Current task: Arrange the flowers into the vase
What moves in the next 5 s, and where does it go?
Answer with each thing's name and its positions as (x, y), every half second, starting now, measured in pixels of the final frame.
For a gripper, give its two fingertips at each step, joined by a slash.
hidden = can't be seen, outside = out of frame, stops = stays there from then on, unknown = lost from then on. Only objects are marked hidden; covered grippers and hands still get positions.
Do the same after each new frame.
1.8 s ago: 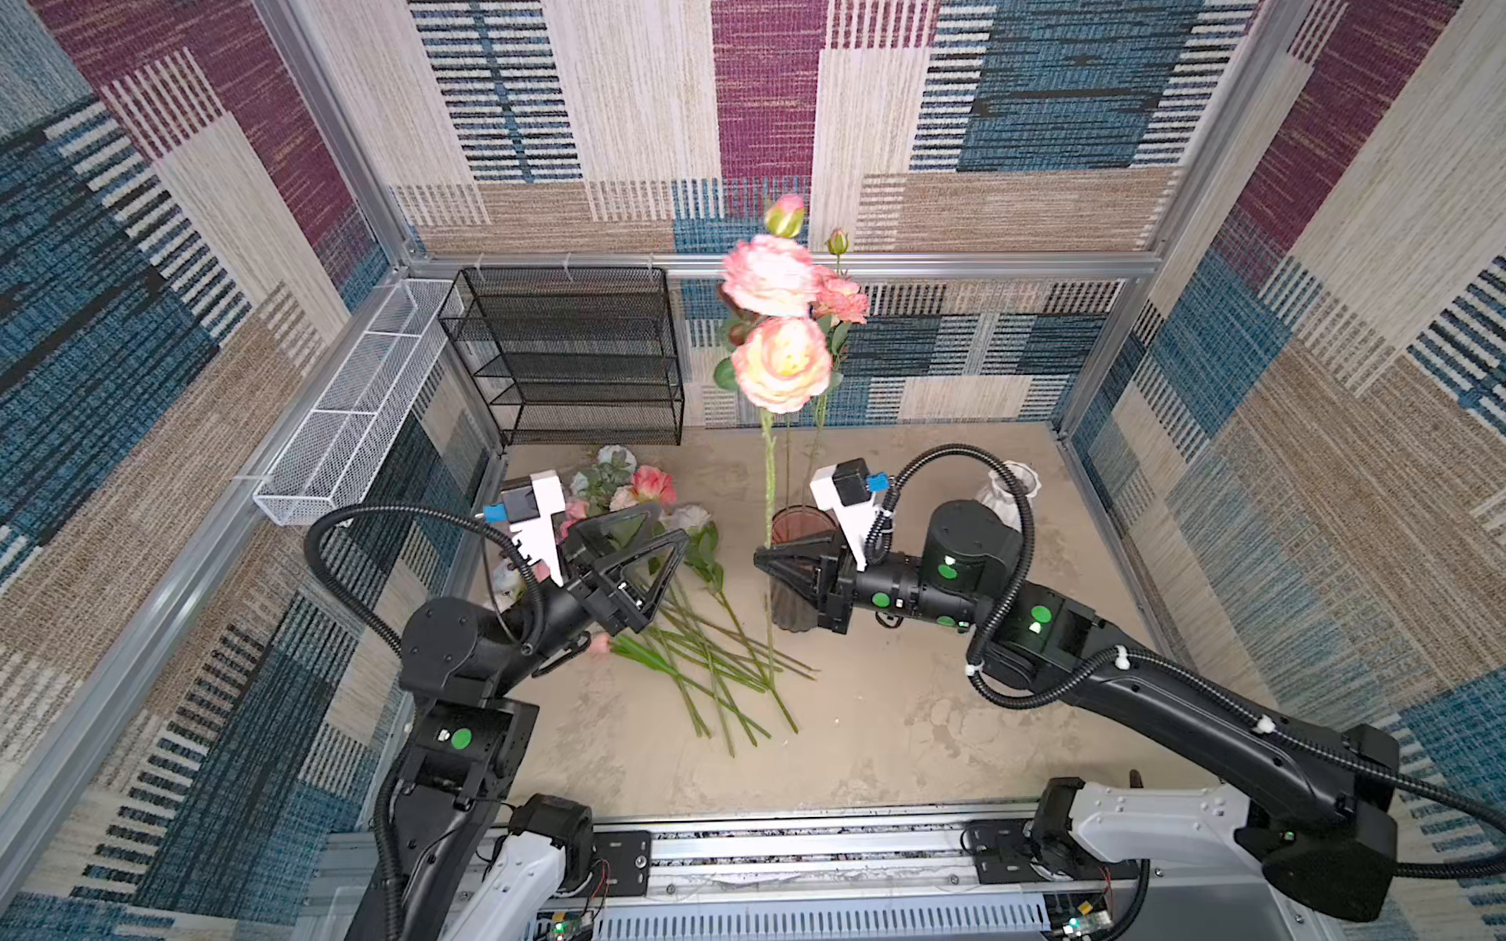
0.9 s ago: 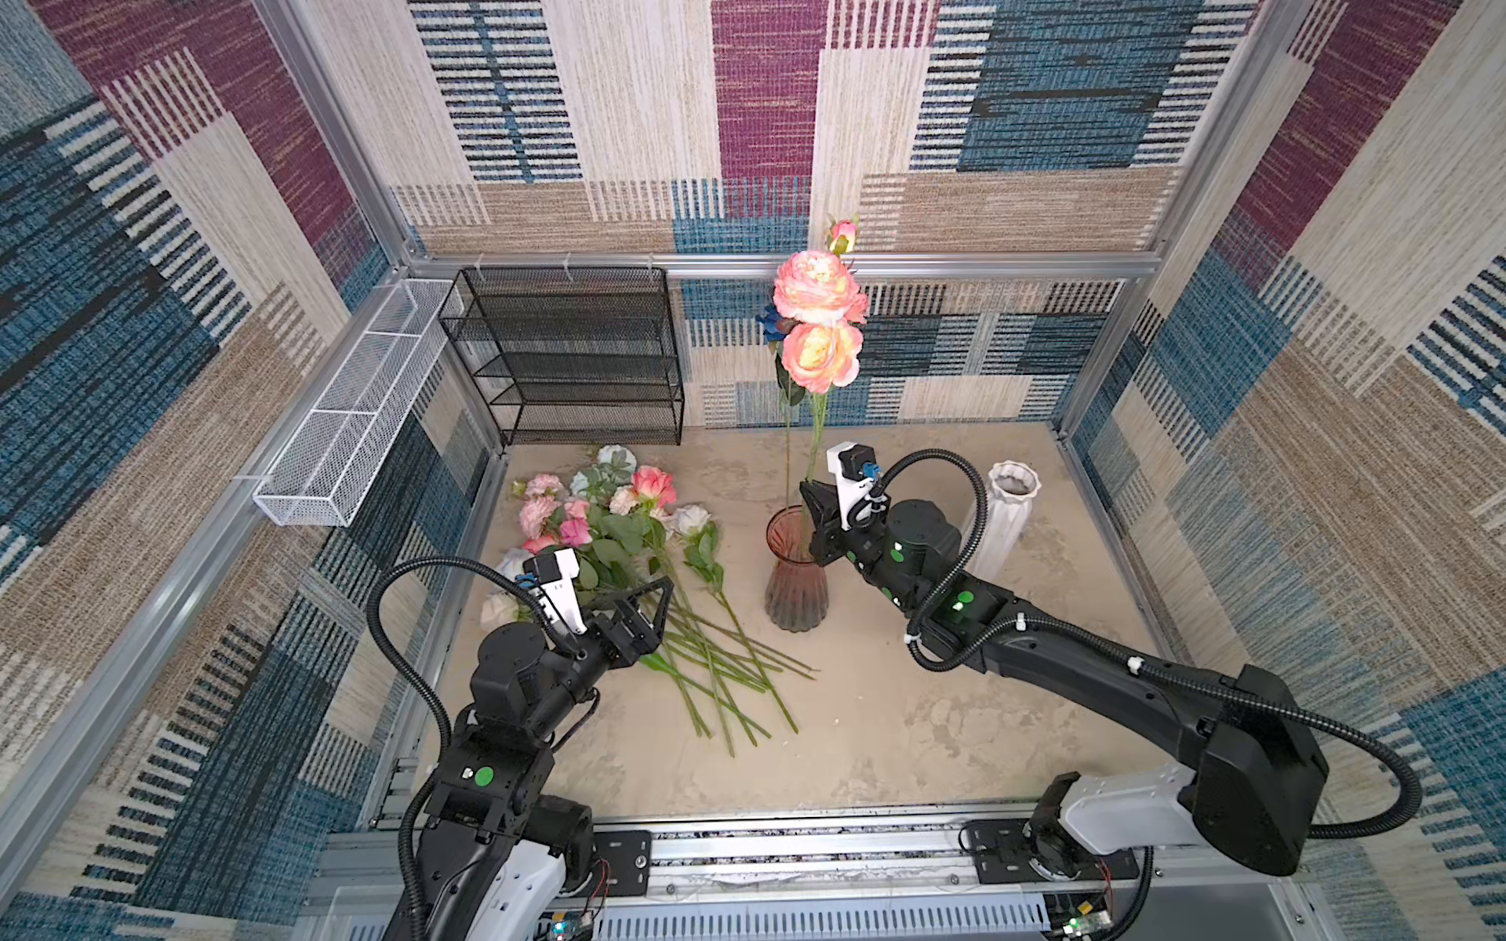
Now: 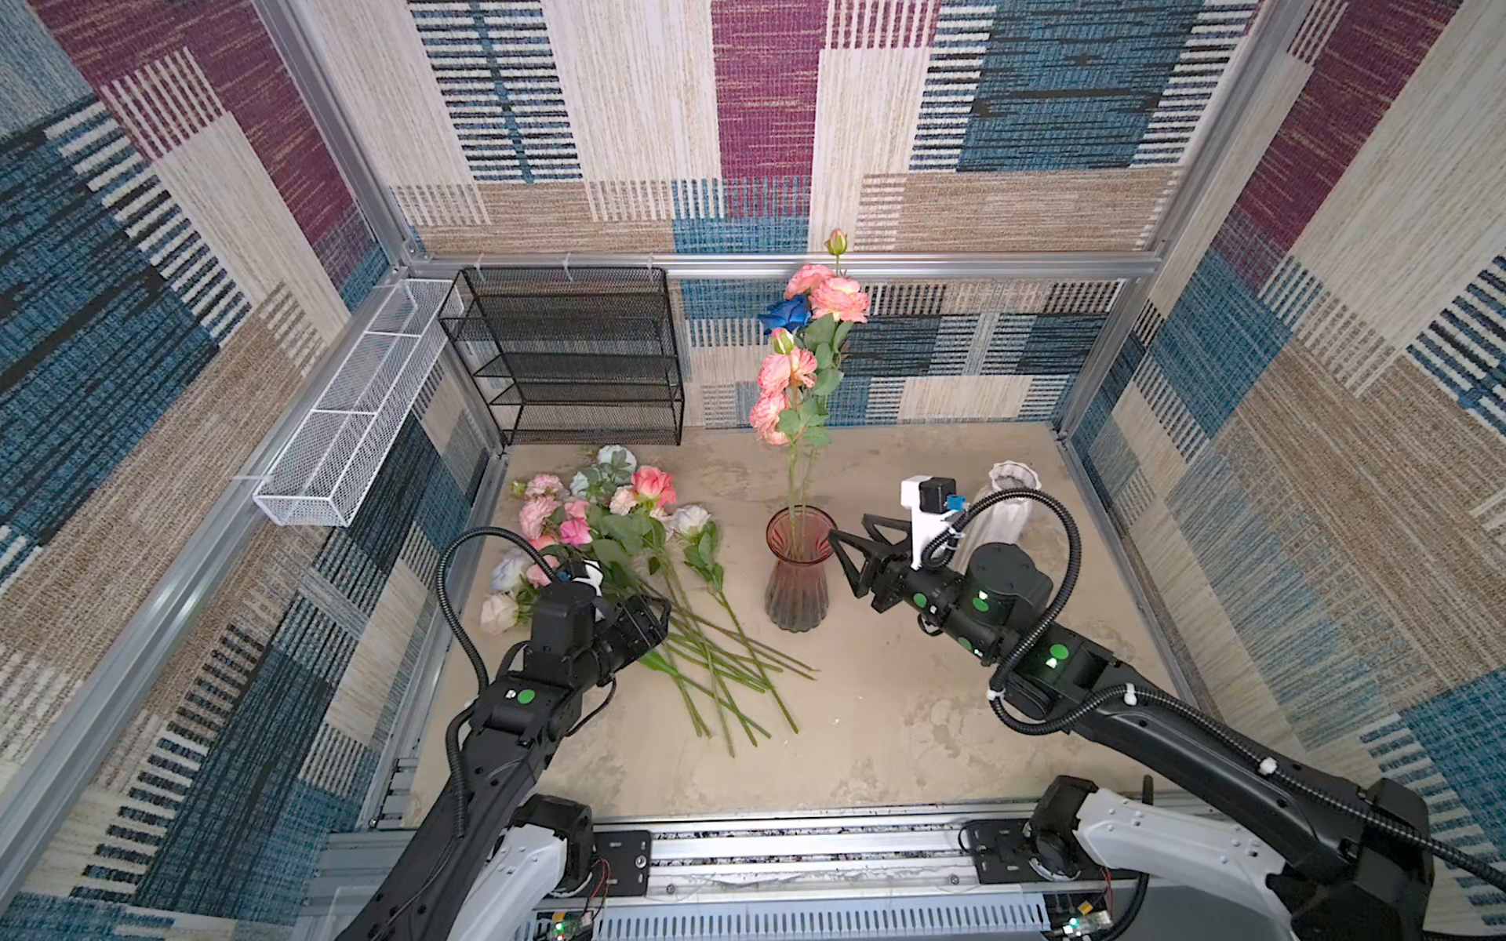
pale pink rose: (635, 579) (635, 579) (635, 579) (619, 572) (584, 543) (639, 523) (685, 523) (745, 472) (830, 366) (837, 364) (825, 439)
robot's left gripper: (637, 626)/(668, 604) (640, 613)/(653, 598) (634, 599)/(640, 590) (631, 578)/(632, 576) (590, 527)/(591, 526) (661, 489)/(662, 489) (701, 511)/(701, 512) (690, 496)/(706, 512) (651, 539)/(686, 538) (652, 566)/(687, 560) (657, 575)/(691, 565)
robot's right gripper: (830, 534)/(862, 520) (855, 546)/(881, 535) (863, 546)/(890, 536) (865, 546)/(892, 537) (869, 544)/(898, 534) (765, 587)/(784, 553) (706, 605)/(714, 582) (738, 581)/(739, 578) (805, 452)/(809, 449) (812, 445)/(815, 443) (791, 505)/(827, 488)

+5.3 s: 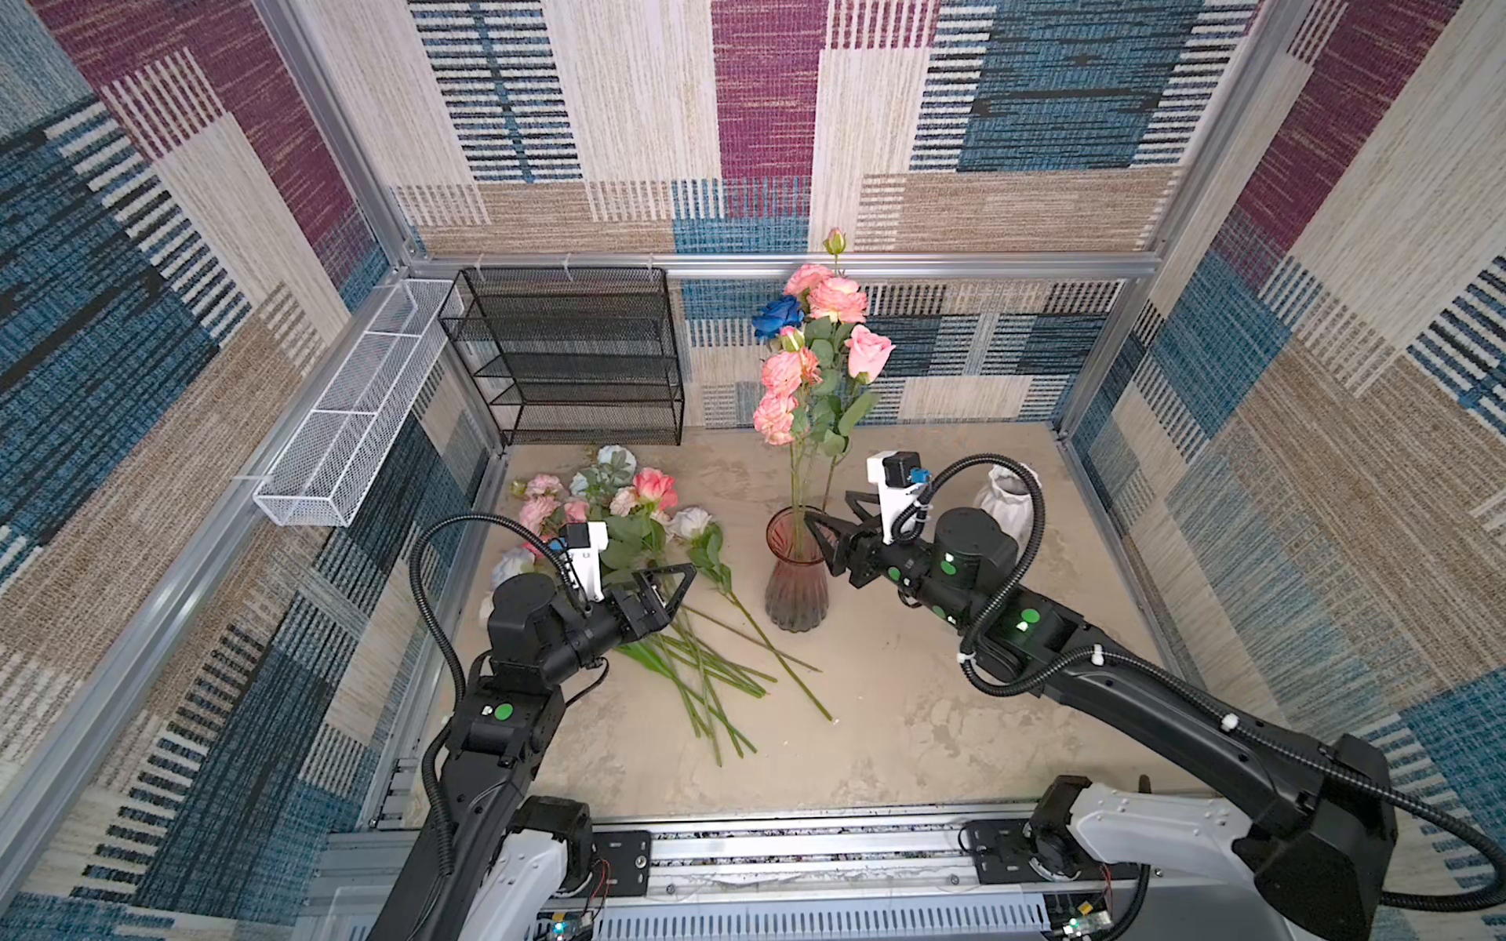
hot pink rose: (668, 590) (668, 590) (668, 590) (668, 590) (668, 590) (657, 577) (625, 538) (604, 465) (655, 365) (743, 359) (774, 417)
robot's left gripper: (659, 582)/(692, 569) (661, 612)/(678, 597) (698, 609)/(713, 596) (712, 628)/(730, 609) (708, 627)/(725, 609) (711, 615)/(717, 606) (699, 581)/(700, 579) (646, 512)/(648, 511) (729, 424)/(731, 424) (781, 441)/(784, 442) (771, 492)/(802, 501)
robot's right gripper: (807, 515)/(846, 497) (841, 542)/(868, 528) (854, 549)/(880, 536) (860, 548)/(888, 537) (859, 549)/(887, 537) (867, 549)/(894, 538) (873, 550)/(901, 539) (878, 543)/(905, 532) (887, 540)/(914, 529) stops

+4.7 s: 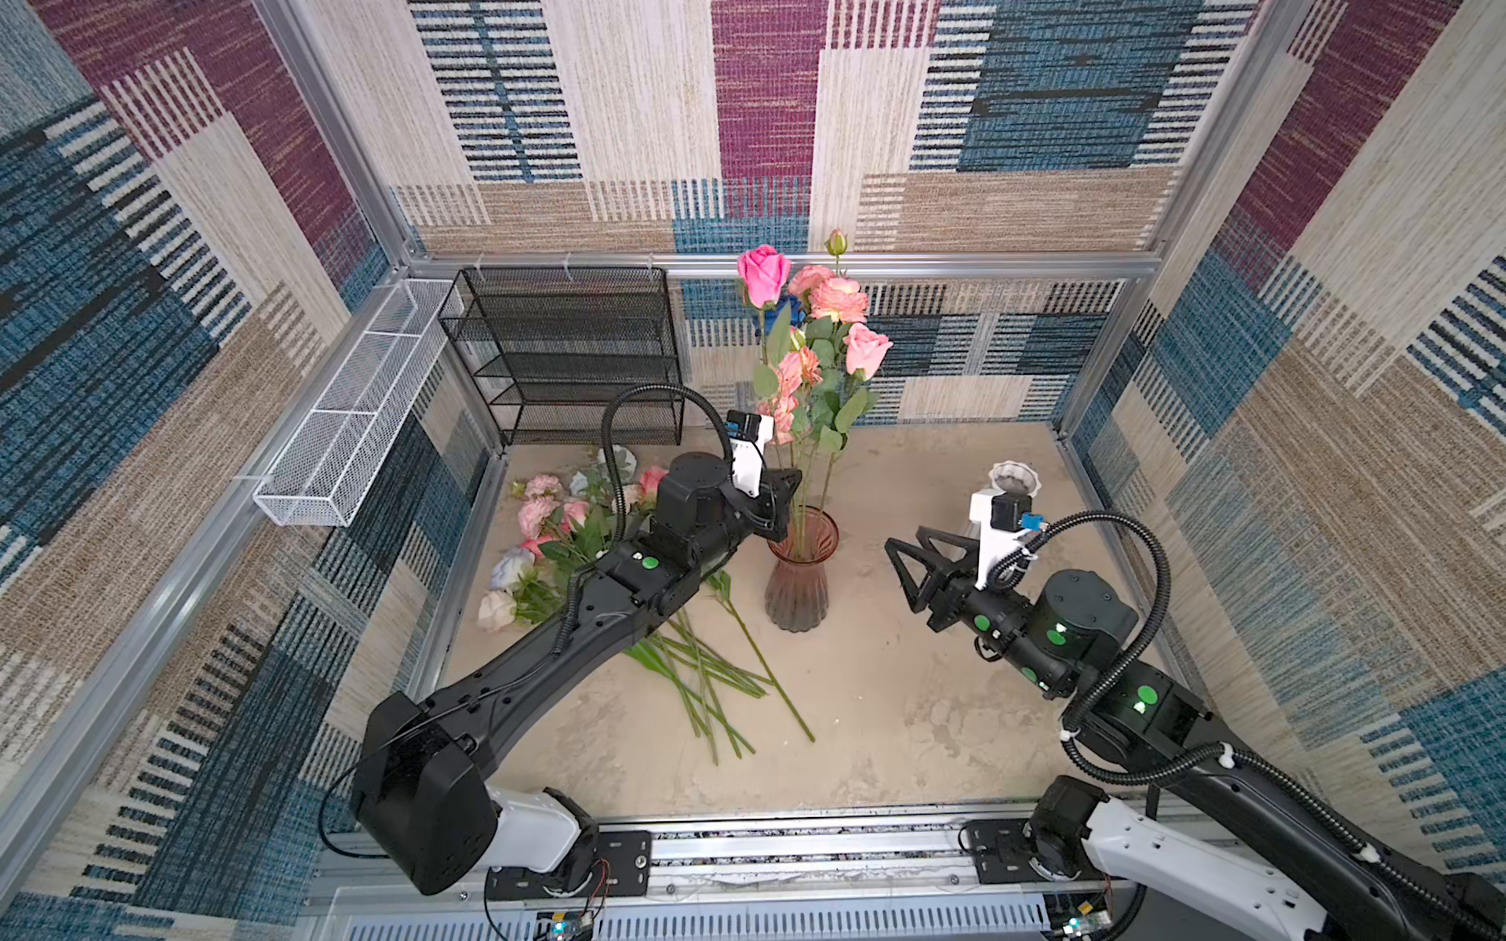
hot pink rose: (776, 393) (773, 438) stops
pale blue rose spray: (650, 579) (650, 579) (650, 579) (650, 579) (650, 579) (630, 563) (582, 523) (597, 455) (666, 293) (762, 277) (806, 270)
pink tulip: (666, 659) (666, 659) (666, 659) (666, 659) (666, 659) (656, 676) (630, 719) stops
robot's left gripper: (794, 472)/(800, 474) (751, 491)/(793, 502) (658, 582)/(693, 571) (637, 622)/(651, 610) (646, 621)/(655, 613) (648, 608)/(650, 607) (603, 560)/(604, 559) (621, 521)/(622, 520) (668, 504)/(669, 505) (699, 519)/(698, 521) (705, 524)/(702, 537)
robot's right gripper: (888, 542)/(918, 532) (883, 544)/(920, 531) (881, 554)/(915, 541) (879, 557)/(913, 544) (879, 557)/(913, 545) (878, 557)/(912, 545) (877, 553)/(912, 540) (871, 552)/(903, 535) (766, 558)/(777, 513) (702, 498)/(713, 450) (707, 477)/(708, 473)

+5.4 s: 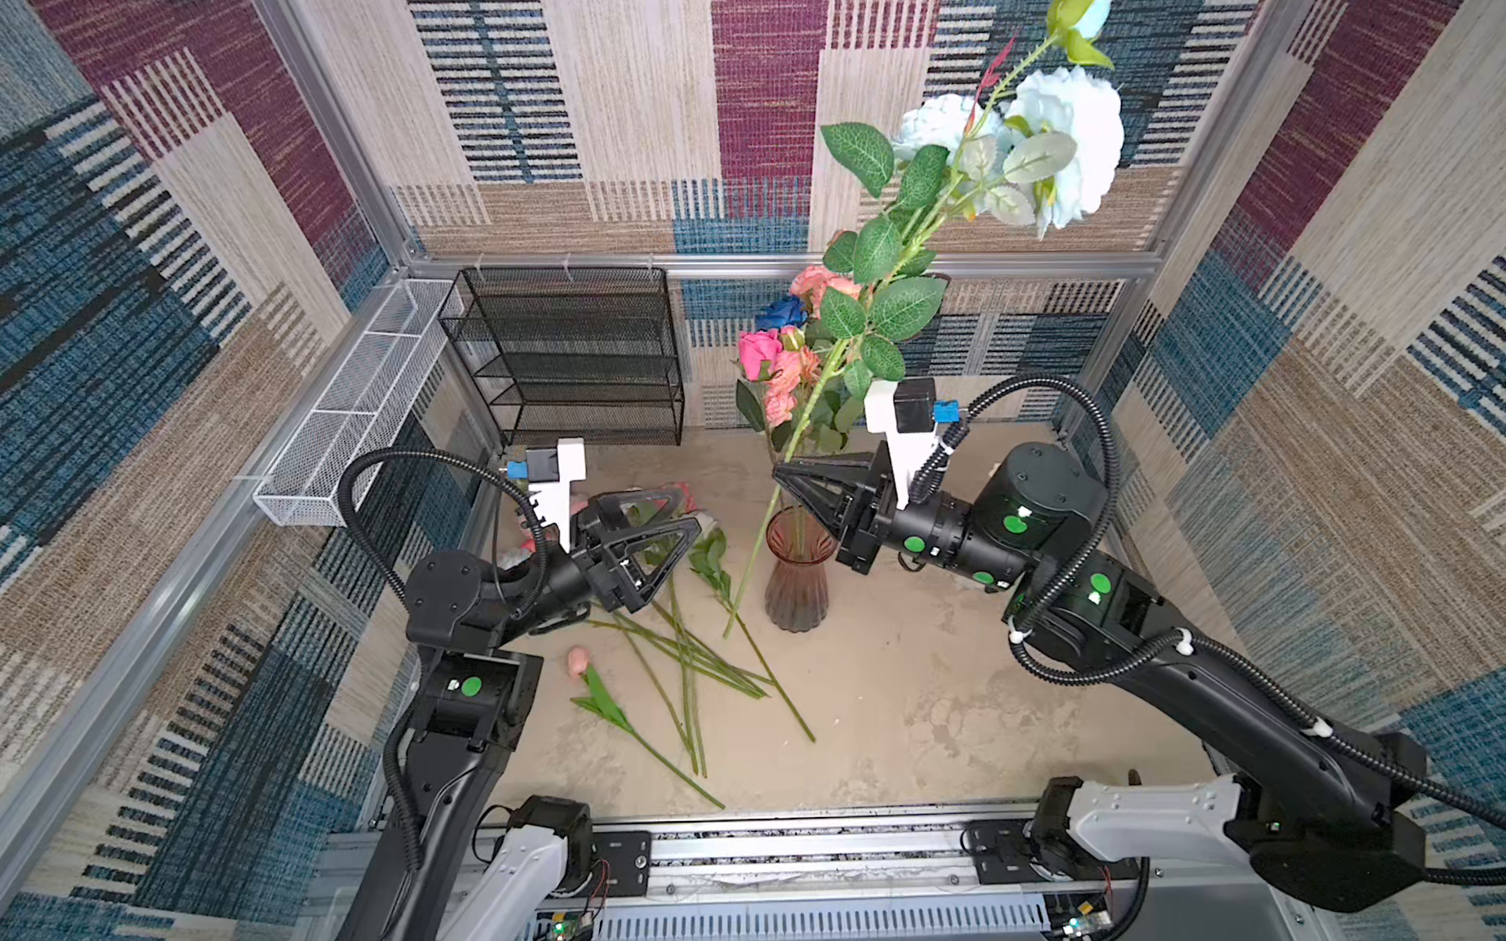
pale blue rose spray: (904, 259) (946, 231) (877, 338) (852, 395) (875, 405) stops
light pink peony spray: (612, 576) (612, 576) (612, 576) (612, 576) (612, 576) (612, 576) (612, 576) (619, 565) (559, 432) (604, 268) (634, 233)
robot's left gripper: (679, 492)/(695, 523) (623, 550)/(666, 540) (628, 569)/(671, 556) (637, 579)/(678, 561) (640, 585)/(678, 563) (660, 628)/(683, 614) (631, 662)/(646, 652) (640, 647)/(642, 646) (622, 544)/(625, 543) (707, 464)/(709, 464) (763, 426)/(767, 427)
robot's right gripper: (776, 468)/(778, 465) (833, 406)/(837, 404) (804, 463)/(807, 462) (792, 508)/(828, 491) (817, 527)/(852, 507) (845, 553)/(873, 536) (857, 555)/(887, 538) (862, 556)/(891, 540) (863, 548)/(893, 531) stops

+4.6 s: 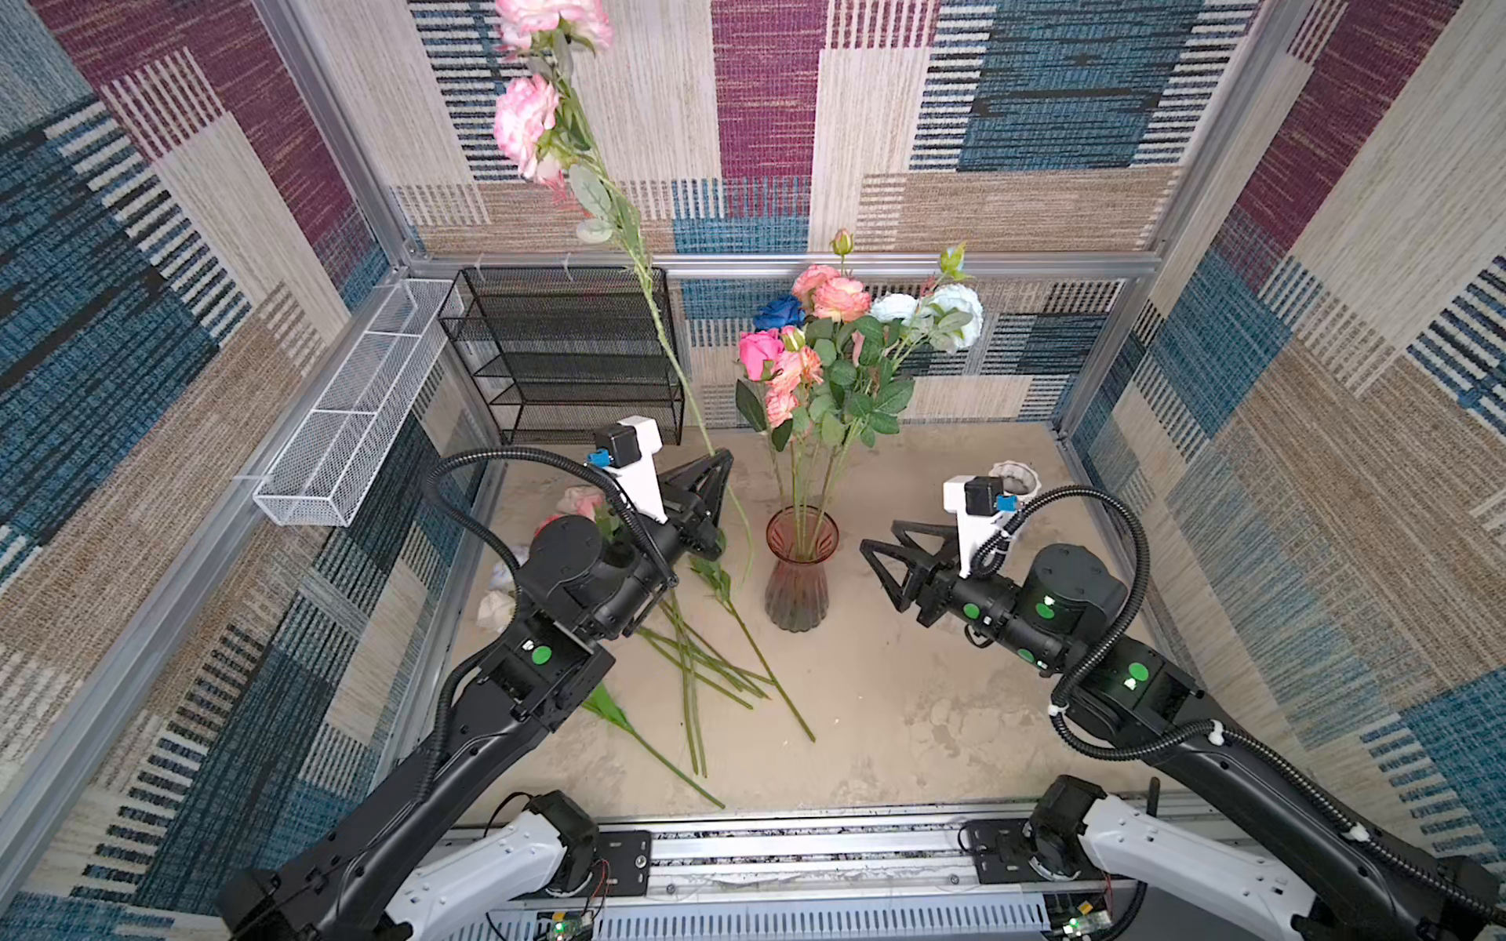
light pink peony spray: (619, 235) (638, 233) (742, 293) (763, 346) (765, 383) stops
pink tulip: (628, 722) (628, 722) (628, 722) (628, 722) (628, 722) (628, 722) (628, 722) (628, 722) (644, 640) (664, 538) (699, 450)
robot's left gripper: (725, 453)/(728, 454) (770, 422)/(773, 423) (791, 460)/(794, 460) (757, 495)/(793, 502) (703, 550)/(746, 553) (628, 642)/(651, 627) (622, 731)/(642, 710) (626, 742)/(645, 724) (638, 725)/(641, 724) (631, 586)/(633, 585) (722, 457)/(724, 457)
robot's right gripper: (863, 544)/(892, 527) (867, 544)/(896, 528) (870, 545)/(901, 530) (870, 549)/(902, 532) (870, 557)/(903, 540) (868, 567)/(900, 550) (871, 572)/(903, 555) (879, 572)/(910, 555) (880, 573)/(912, 557) (876, 570)/(909, 554) (872, 563)/(905, 547)

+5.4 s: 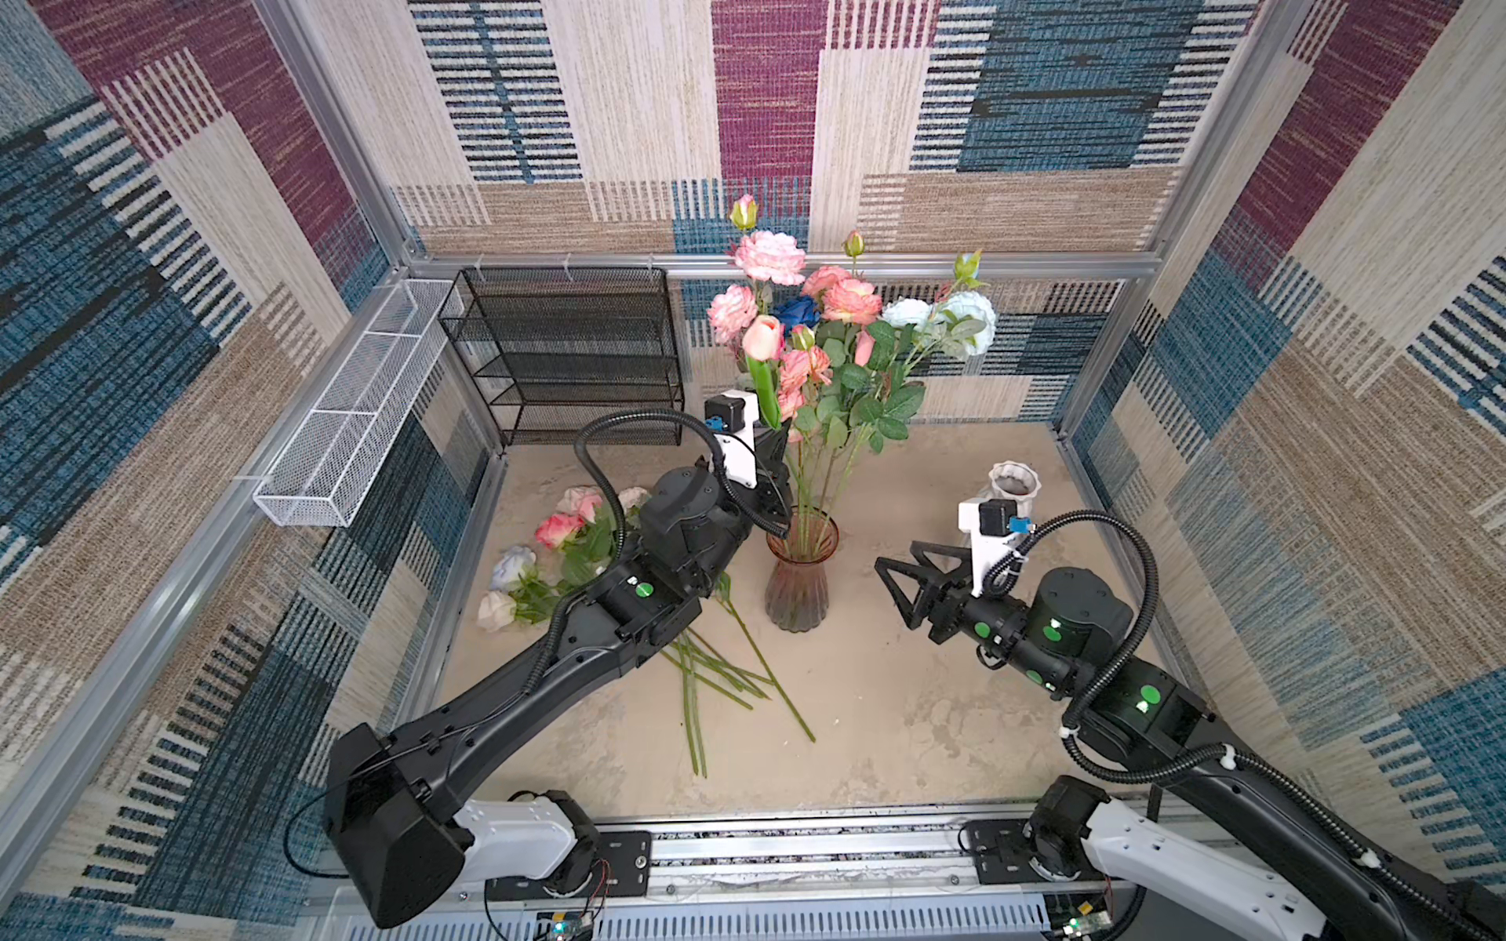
pink tulip: (774, 423) (800, 452) (799, 526) stops
coral pink rose: (675, 600) (675, 600) (675, 600) (675, 600) (675, 600) (675, 600) (660, 577) (640, 548) (639, 415) (704, 319) (739, 306)
robot's left gripper: (783, 430)/(786, 431) (796, 474)/(798, 475) (755, 474)/(797, 483) (657, 535)/(693, 525) (661, 605)/(676, 596) (666, 623)/(677, 617) (676, 628)/(680, 626) (649, 580)/(652, 579) (659, 482)/(662, 481) (751, 430)/(754, 430) (784, 415)/(787, 416)

